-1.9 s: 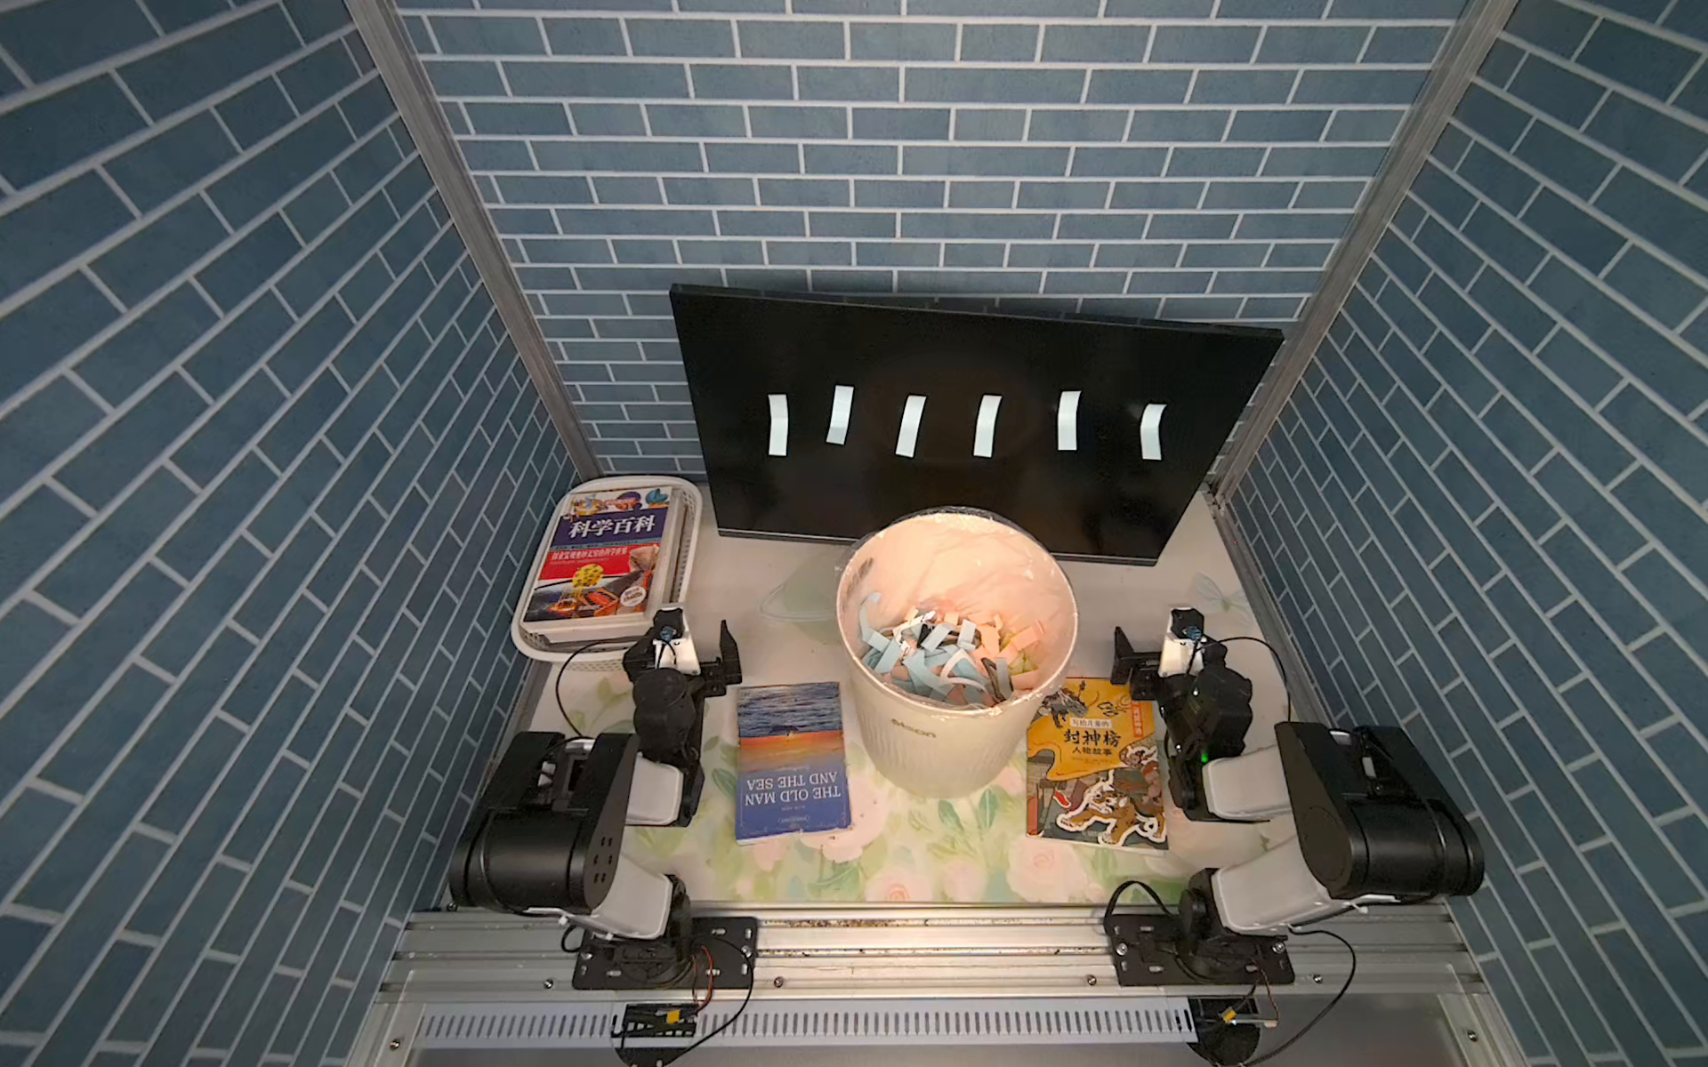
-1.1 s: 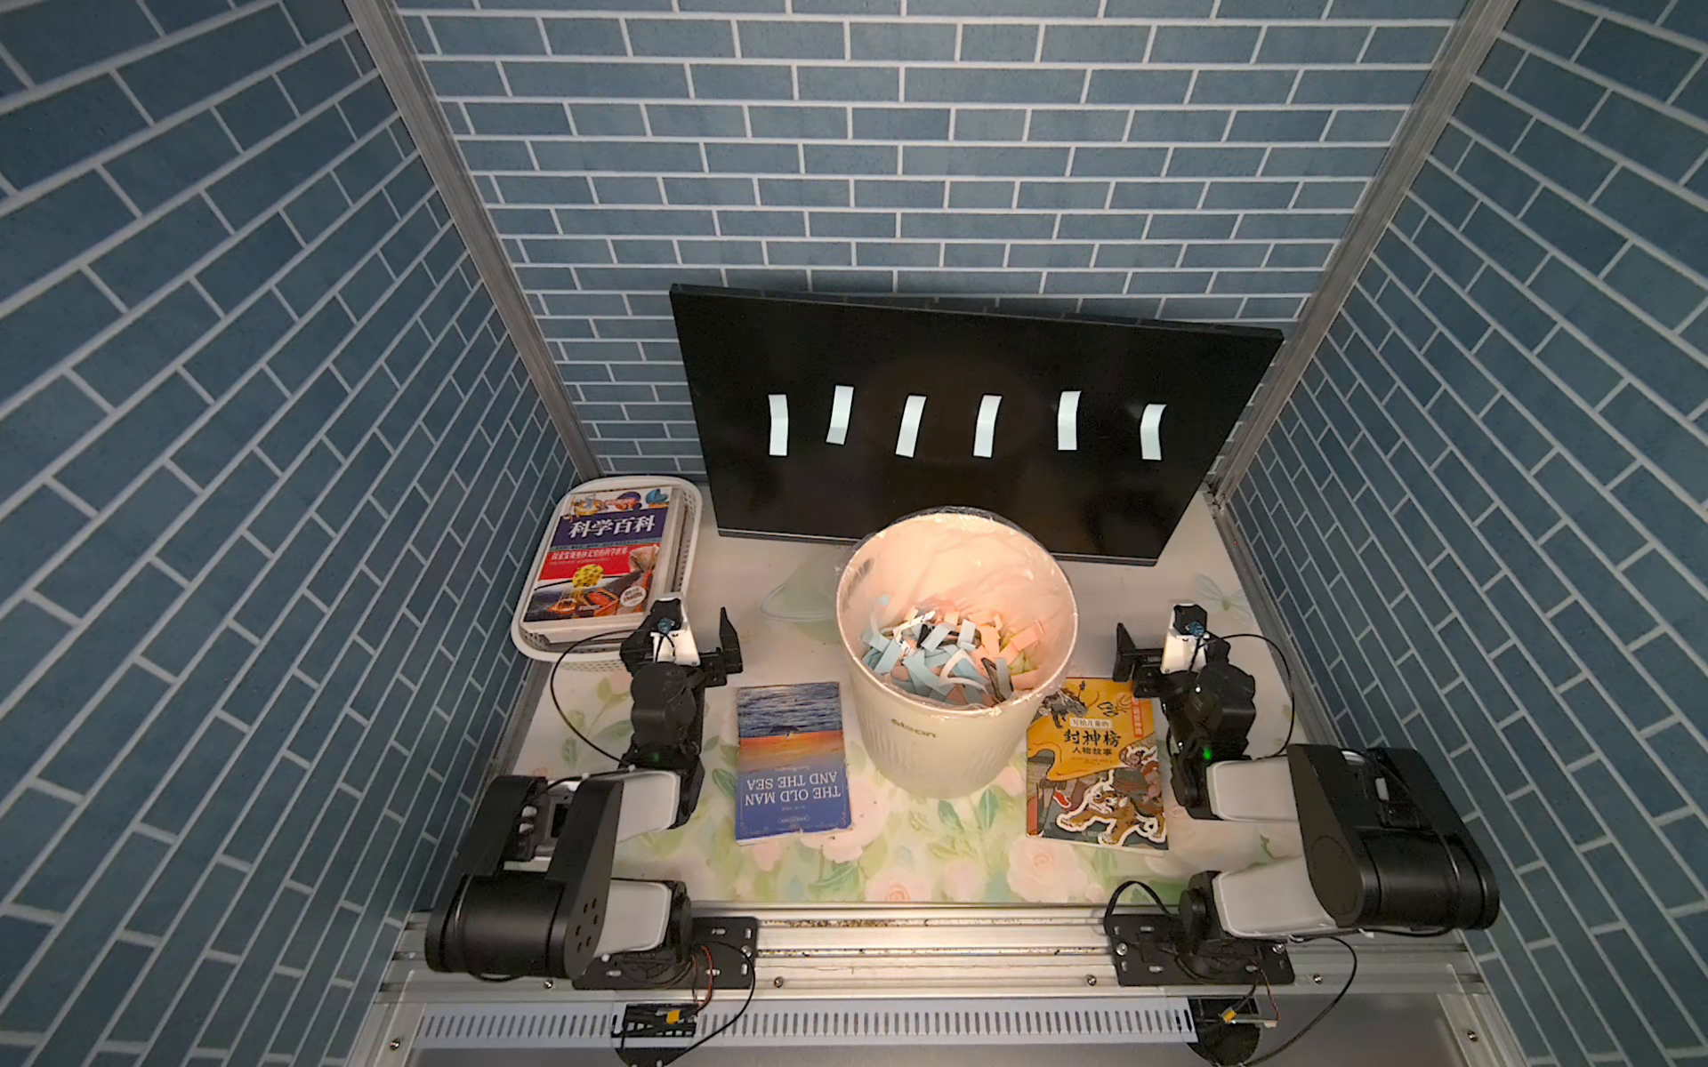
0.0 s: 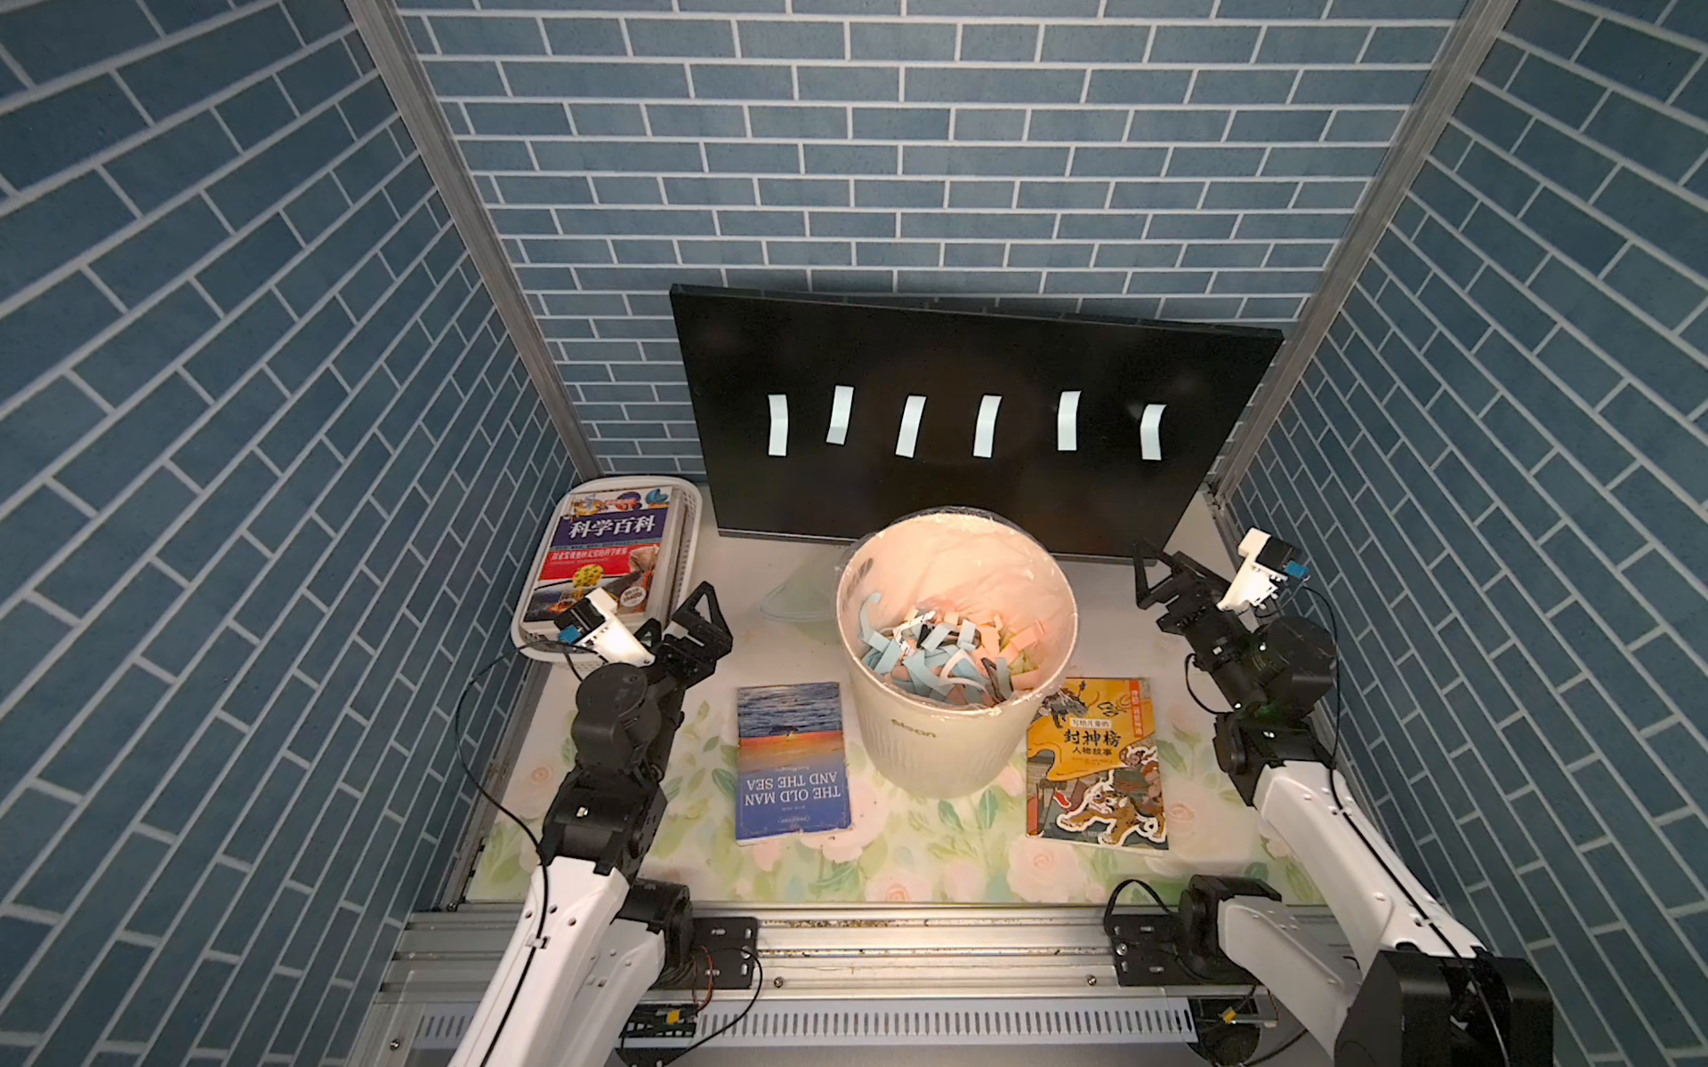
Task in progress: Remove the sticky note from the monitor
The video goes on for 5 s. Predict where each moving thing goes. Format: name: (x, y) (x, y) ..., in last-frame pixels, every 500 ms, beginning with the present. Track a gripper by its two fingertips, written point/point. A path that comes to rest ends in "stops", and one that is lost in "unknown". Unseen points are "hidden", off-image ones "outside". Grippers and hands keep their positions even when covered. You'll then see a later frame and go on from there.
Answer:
light blue sticky note: (1150, 429) (1150, 429) (1150, 429) (1150, 429) (1150, 429) (1148, 432) (1105, 462) (1051, 499) (998, 536) (937, 585) (901, 630)
robot's right gripper: (1138, 542)/(1174, 556) (1146, 506)/(1159, 517) (1158, 468)/(1162, 477) (1157, 446)/(1157, 456) (1154, 443)/(1153, 448) (1151, 445)/(1150, 445) (1145, 458)/(1145, 458) (1103, 489)/(1103, 489) (1004, 542)/(1004, 541) (932, 596)/(933, 595) (924, 608)/(945, 590)

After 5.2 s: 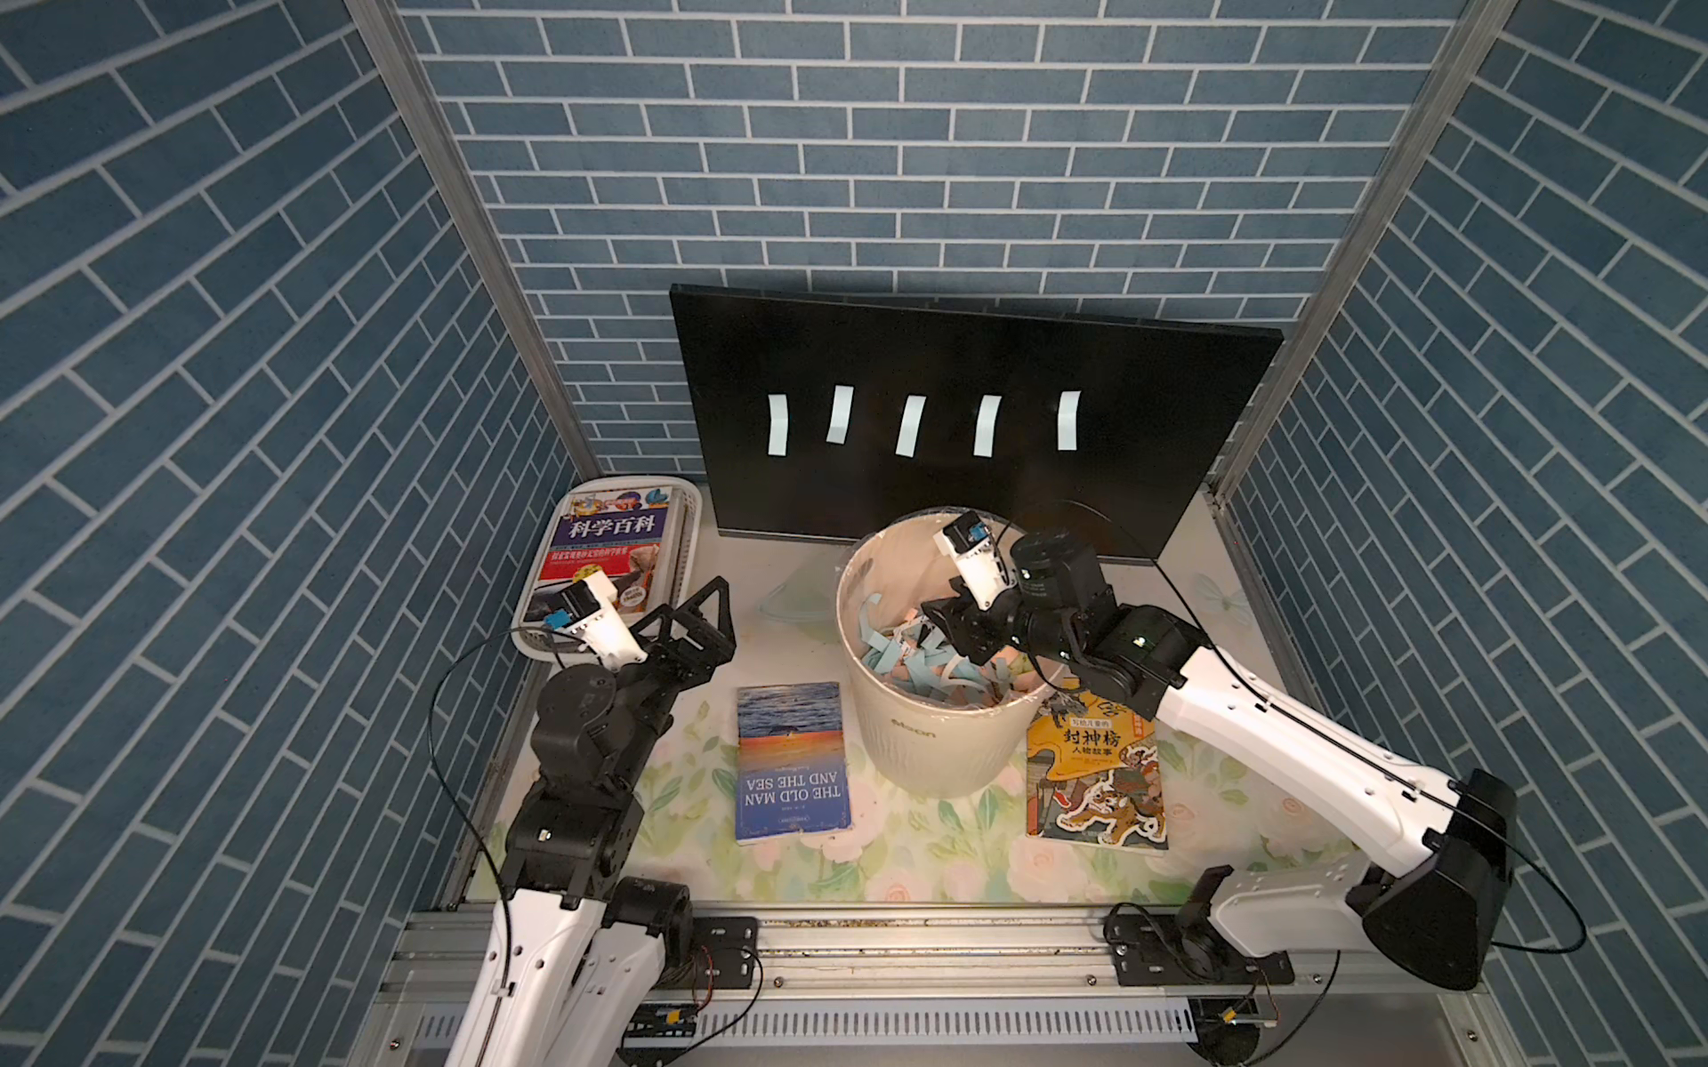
robot's left gripper: (672, 607)/(725, 582) (673, 601)/(727, 576) (705, 557)/(756, 535) (749, 497)/(790, 478) (768, 470)/(797, 451) (769, 452)/(787, 430) (775, 451)/(785, 429) (776, 434)/(779, 422) (775, 428)/(775, 427) (771, 437)/(772, 436) (771, 452)/(771, 450)
robot's right gripper: (922, 609)/(950, 586) (929, 596)/(967, 564) (954, 608)/(1007, 564) (1002, 641)/(1061, 590) (1022, 643)/(1083, 591) (1031, 643)/(1092, 590) stops

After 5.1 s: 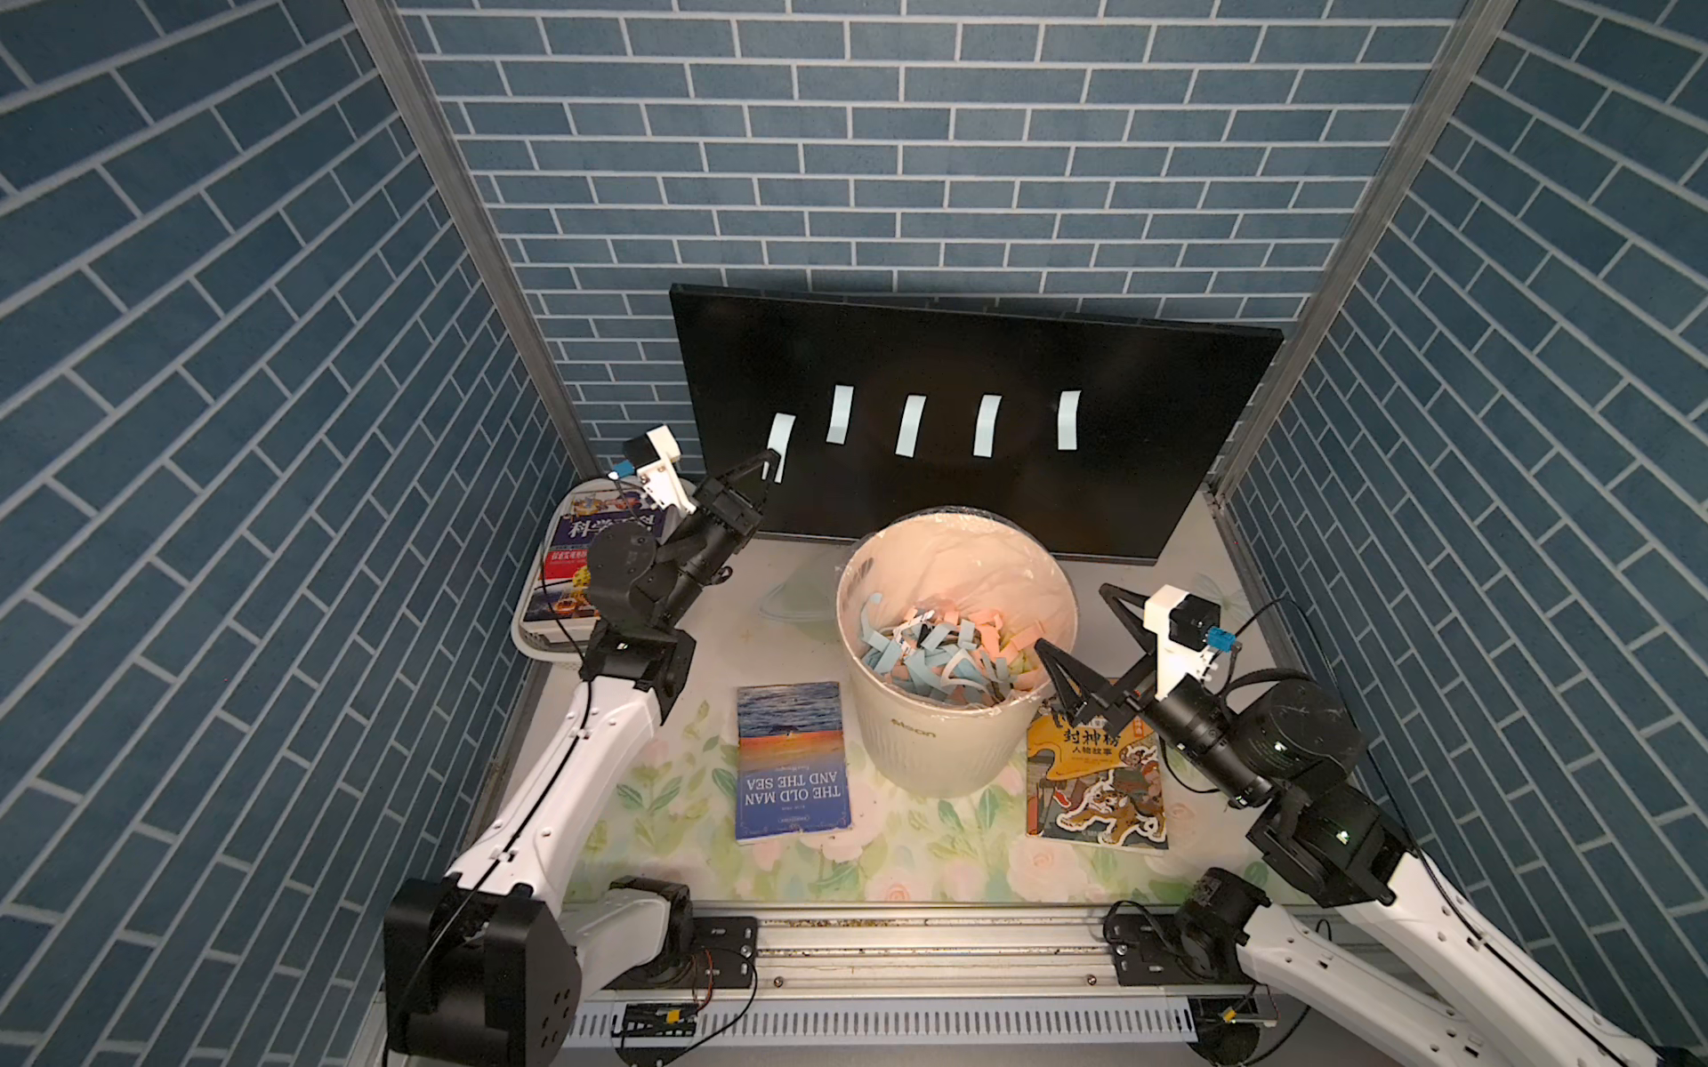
light blue sticky note: (779, 445) (838, 469) (897, 493) (950, 517) (972, 549) (980, 585) (985, 617) (987, 670) stops
robot's left gripper: (775, 455)/(775, 454) (828, 474)/(829, 474) (885, 507)/(887, 507) (943, 526)/(945, 527) (957, 551)/(963, 554) (947, 554)/(981, 571) (949, 564)/(985, 583) (942, 548)/(976, 566) (932, 540)/(967, 557) (878, 495)/(918, 500) (830, 464)/(875, 451)
robot's right gripper: (1037, 642)/(1099, 590) (1041, 641)/(1103, 589) (1043, 639)/(1106, 588) (1031, 637)/(1093, 590) (1032, 631)/(1094, 587) (1032, 630)/(1093, 586) (998, 586)/(1057, 550) (971, 576)/(1028, 549) (977, 576)/(1036, 550) (997, 583)/(1060, 552) (1017, 587)/(1082, 552)

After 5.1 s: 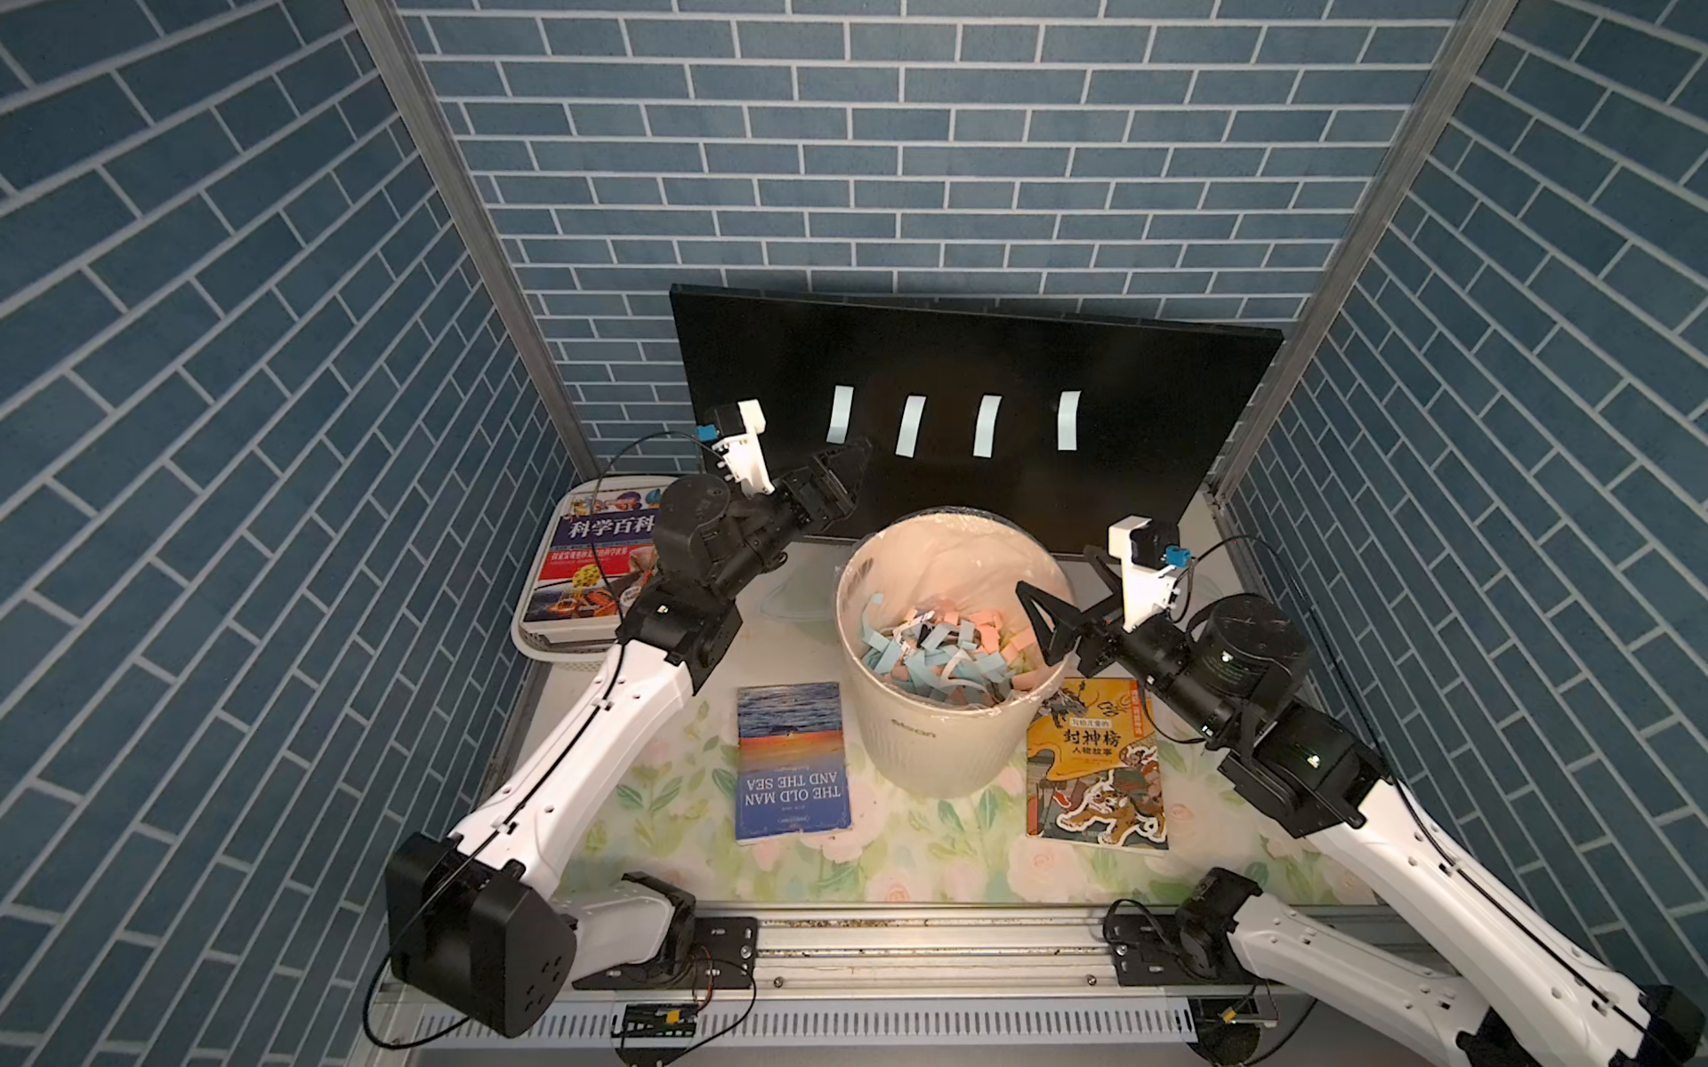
light blue sticky note: (841, 413) (841, 413) (841, 413) (841, 413) (841, 416) (839, 433) (849, 461) (902, 511) (931, 556) (938, 607) (926, 659)
robot's left gripper: (823, 460)/(867, 443) (823, 449)/(854, 423) (832, 439)/(845, 422) (831, 429)/(836, 422) (831, 425)/(832, 424) (826, 445)/(827, 444) (825, 463)/(826, 463) (881, 514)/(883, 514) (940, 561)/(944, 562) (932, 567)/(955, 575) (919, 559)/(963, 574)

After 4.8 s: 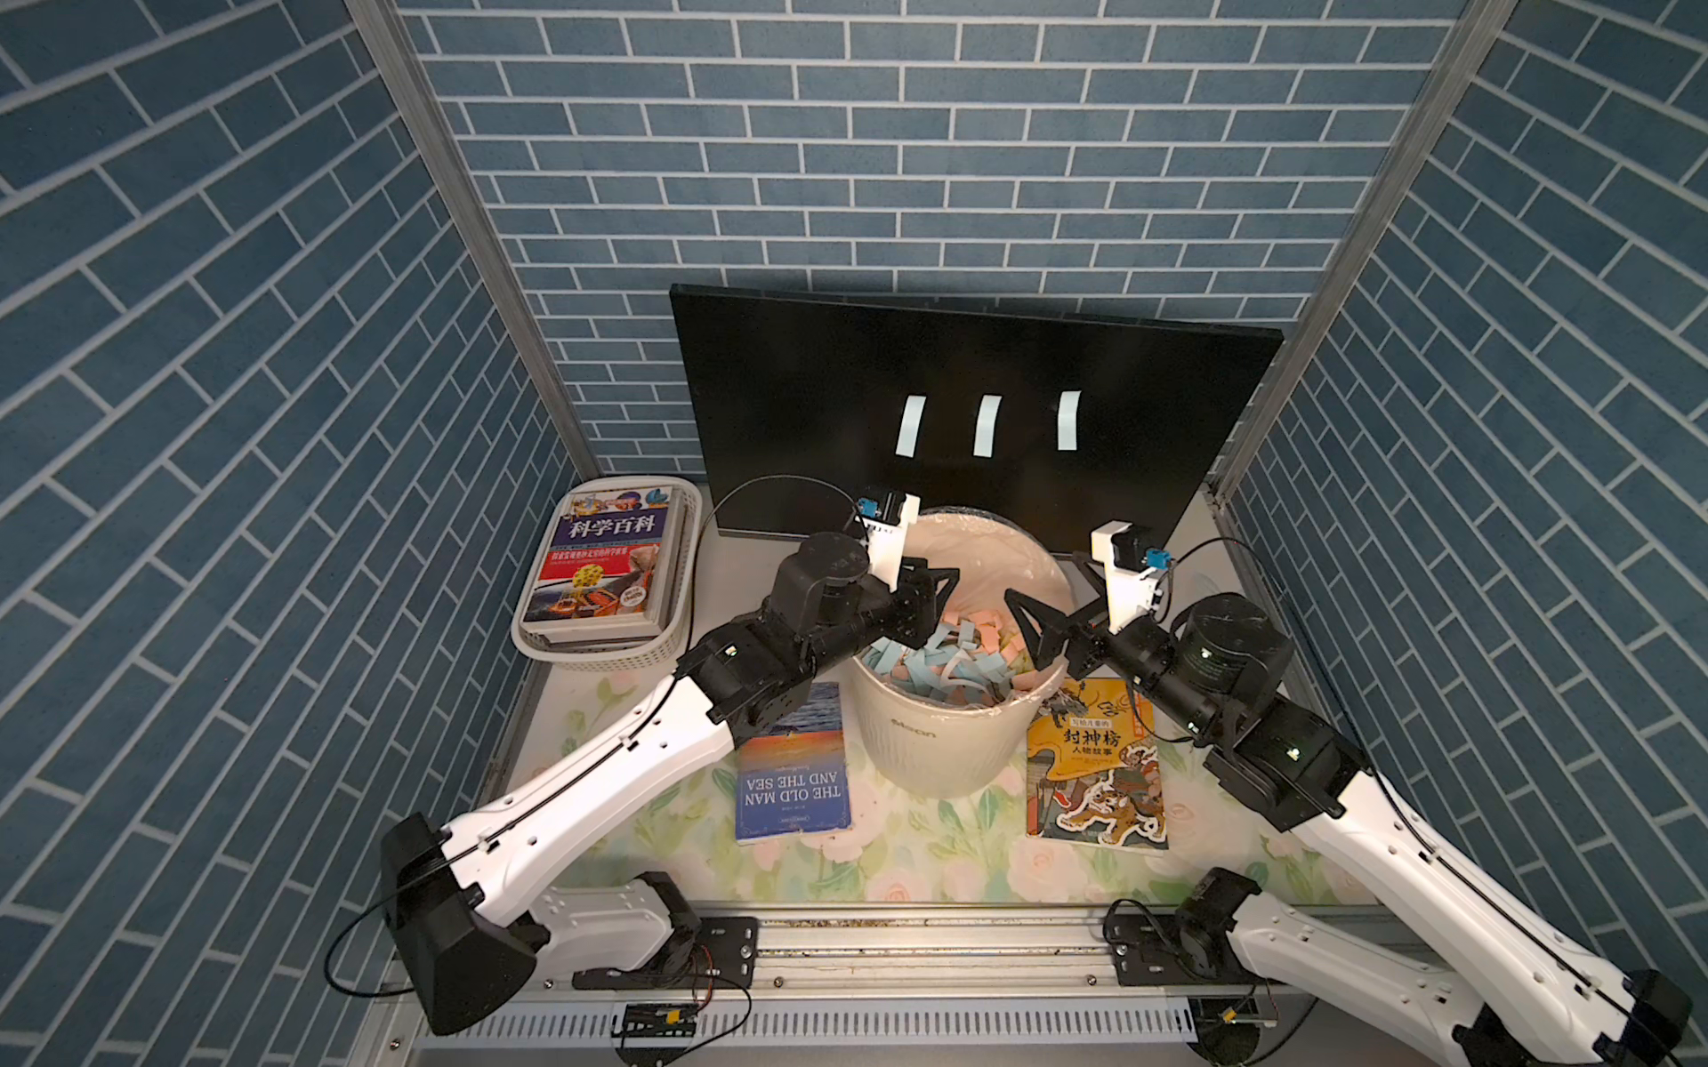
robot's left gripper: (927, 564)/(958, 575) (891, 534)/(960, 552) (846, 488)/(908, 488) (844, 467)/(890, 455) (841, 455)/(879, 437) (854, 456)/(882, 434) (879, 433)/(902, 416) (899, 435)/(922, 420) (904, 432)/(914, 424) (909, 429)/(910, 428) (920, 445)/(921, 445)
robot's right gripper: (1008, 594)/(1073, 557) (1011, 593)/(1077, 556) (1029, 594)/(1096, 557) (1043, 601)/(1112, 566) stops

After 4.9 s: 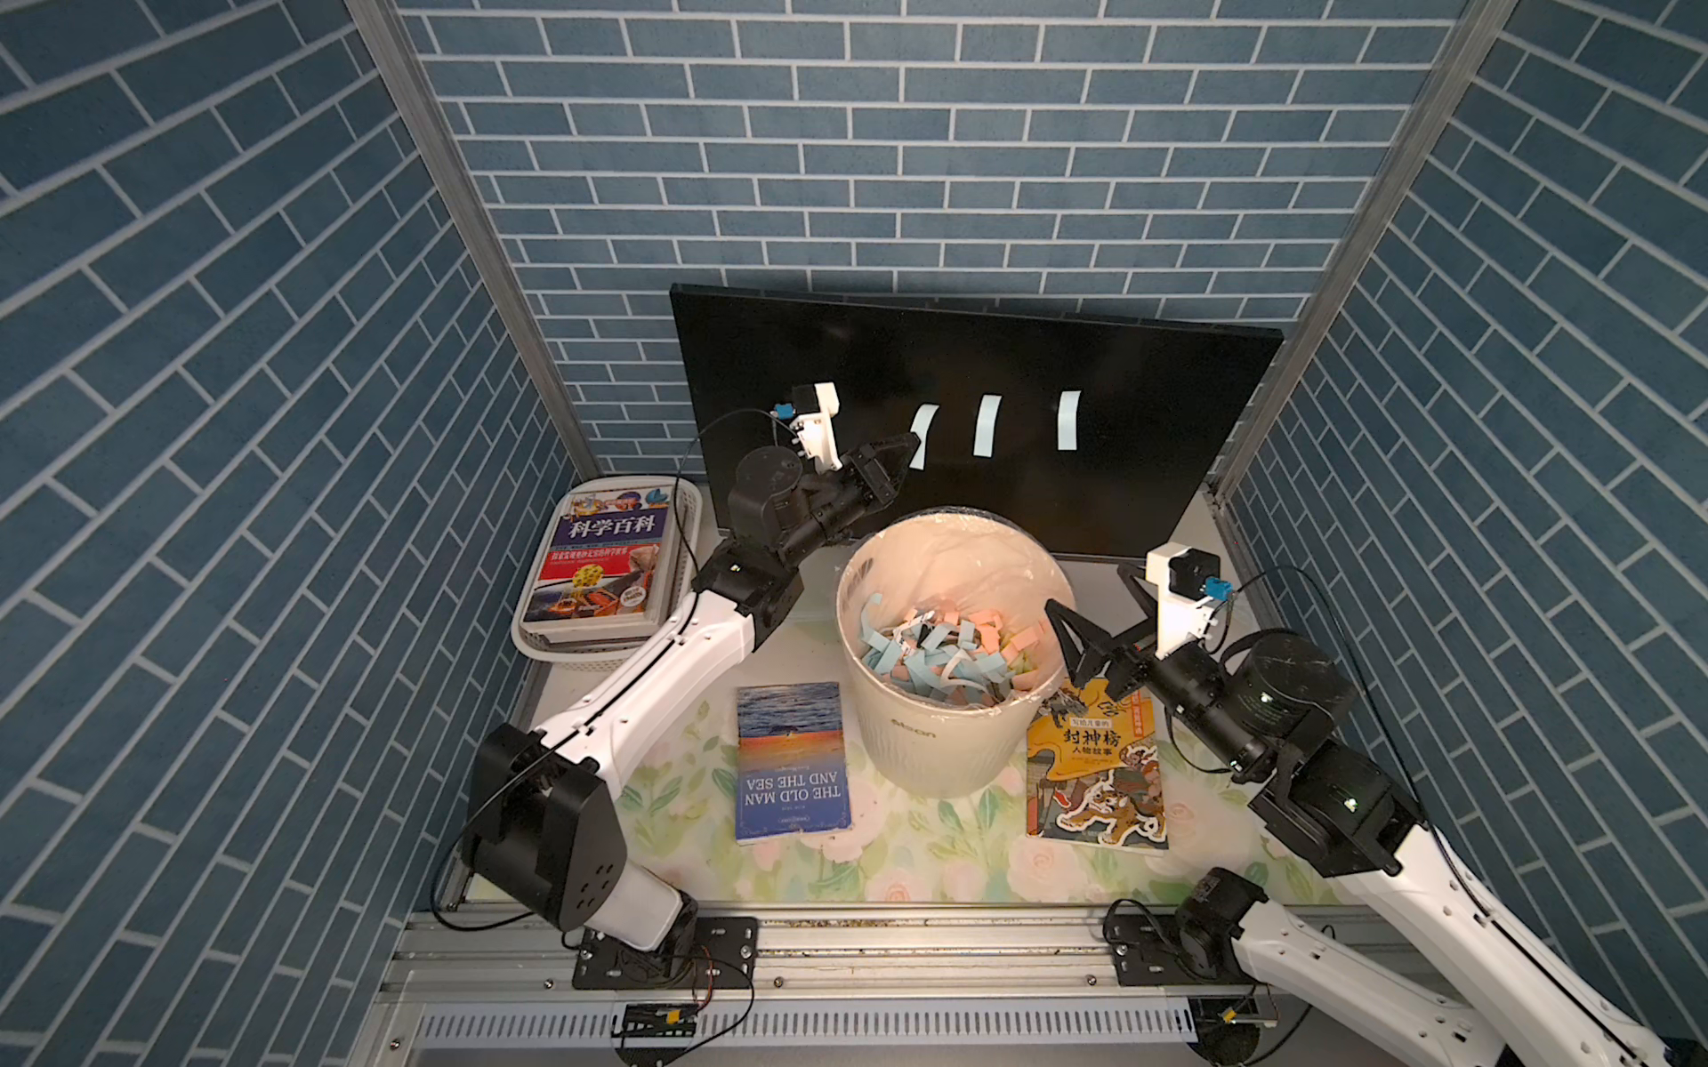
light blue sticky note: (921, 435) (942, 464) (966, 523) hidden (950, 659) stops
robot's left gripper: (915, 439)/(916, 438) (936, 466)/(938, 465) (963, 527)/(965, 527) (959, 569)/(977, 573) (950, 568)/(987, 578) (939, 550)/(1003, 567) (930, 503)/(988, 509) (942, 469)/(993, 463) (957, 459)/(1004, 448) (971, 445)/(1001, 435) (978, 434)/(993, 428)

